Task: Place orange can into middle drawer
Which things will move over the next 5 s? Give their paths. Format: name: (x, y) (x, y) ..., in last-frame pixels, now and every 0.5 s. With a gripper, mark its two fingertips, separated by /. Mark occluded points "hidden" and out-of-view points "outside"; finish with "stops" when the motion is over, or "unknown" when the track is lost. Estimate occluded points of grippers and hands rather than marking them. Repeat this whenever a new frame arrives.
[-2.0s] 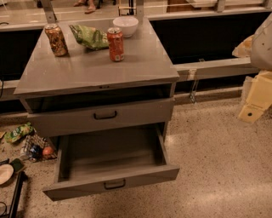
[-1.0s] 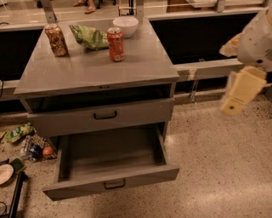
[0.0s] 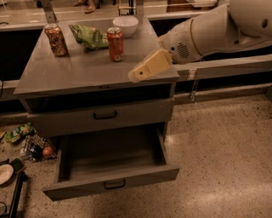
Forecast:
robot gripper: (131, 78)/(159, 40) (124, 72)/(154, 37) (104, 72)/(137, 44) (88, 69)/(120, 44) (77, 65)/(105, 43) (65, 59)/(92, 39) (54, 52)/(78, 34) (48, 49)/(70, 32) (42, 46)/(64, 30) (44, 46)/(62, 30) (47, 46)/(59, 32)

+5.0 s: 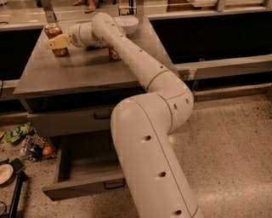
orange can: (57, 40) (55, 40) (54, 40) (57, 38) (65, 30) (76, 32) (86, 45) (96, 70) (109, 98) (107, 113) (105, 128)
robot gripper: (47, 46)/(59, 32) (42, 43)/(51, 33) (42, 41)/(50, 34) (47, 38)/(53, 31) (55, 30)/(62, 23) (66, 32)/(73, 25) (76, 46)/(84, 36) (86, 71)/(93, 60) (99, 100)/(106, 88) (97, 115)/(105, 103) (96, 130)/(103, 118)

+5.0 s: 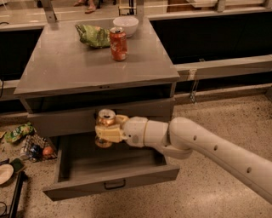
orange can: (105, 128) (101, 144) (99, 149) (95, 154) (91, 156) (88, 157) (89, 158) (89, 158) (88, 159) (89, 163) (89, 164)
robot gripper: (96, 130)/(103, 118) (93, 147)/(99, 133) (91, 153)/(97, 138) (88, 158)/(93, 144) (84, 161)/(88, 147) (82, 162)/(85, 148) (83, 164)/(86, 150) (83, 164)/(86, 150) (82, 166)/(85, 150) (83, 170)/(87, 147) (85, 168)/(91, 145)

